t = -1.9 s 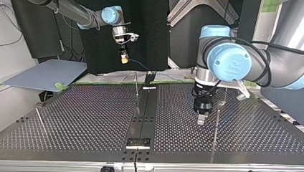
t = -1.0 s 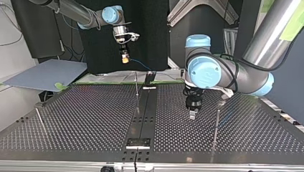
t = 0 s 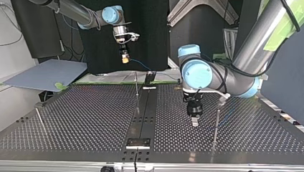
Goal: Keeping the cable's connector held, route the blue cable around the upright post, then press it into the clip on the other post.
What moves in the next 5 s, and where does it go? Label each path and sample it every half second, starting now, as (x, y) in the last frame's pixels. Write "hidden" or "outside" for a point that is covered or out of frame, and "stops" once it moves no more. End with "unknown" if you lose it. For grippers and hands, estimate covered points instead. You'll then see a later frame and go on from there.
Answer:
robot's left gripper: (195, 120) (198, 118) (196, 121) (196, 119) (191, 113) (191, 110) (190, 102) (190, 102) (188, 95) (187, 87) (184, 80)

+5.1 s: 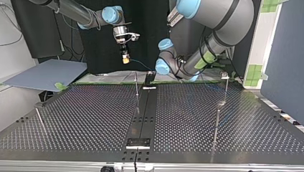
blue cable with connector: (188, 93) (188, 93) (187, 93) (185, 94) (184, 94) stops
robot's left gripper: (183, 79) (176, 77) (171, 74) (167, 73) (163, 73) (160, 75) (158, 74) (152, 73) (148, 68) (149, 68) (152, 69)
robot's right gripper: (127, 60) (126, 60) (125, 60) (123, 61) (121, 62) (119, 63) (116, 64) (117, 64) stops

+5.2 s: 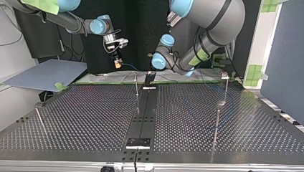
robot's left gripper: (152, 70) (150, 74) (149, 70) (146, 70) (143, 70) (145, 71) (146, 71) stops

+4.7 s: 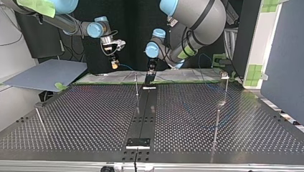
robot's left gripper: (150, 71) (146, 70) (144, 71) (144, 71) (151, 78) (147, 74) (144, 71) (142, 72) (143, 74) stops
robot's right gripper: (116, 65) (118, 64) (120, 64) (121, 63) (117, 64) (118, 64) (121, 62) stops

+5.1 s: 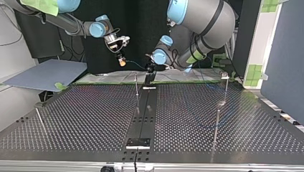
blue cable with connector: (185, 93) (184, 92) (183, 91) (183, 91) (184, 92) (184, 92) (183, 93) (183, 94) (181, 95) (180, 95) (178, 96)
robot's left gripper: (146, 73) (141, 69) (139, 68) (143, 71) (143, 72) (143, 73) (142, 76) (140, 78) (141, 81) (142, 83) (143, 80)
robot's right gripper: (123, 62) (119, 63) (116, 63) (113, 68) (115, 69) (114, 73) (112, 74) (110, 77) (110, 77) (107, 78) (105, 80)

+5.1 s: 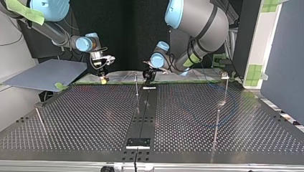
robot's left gripper: (144, 80) (145, 82) (150, 83) (150, 85) (148, 77) (148, 71) (145, 73) (139, 67) (138, 69) (138, 69) (140, 68)

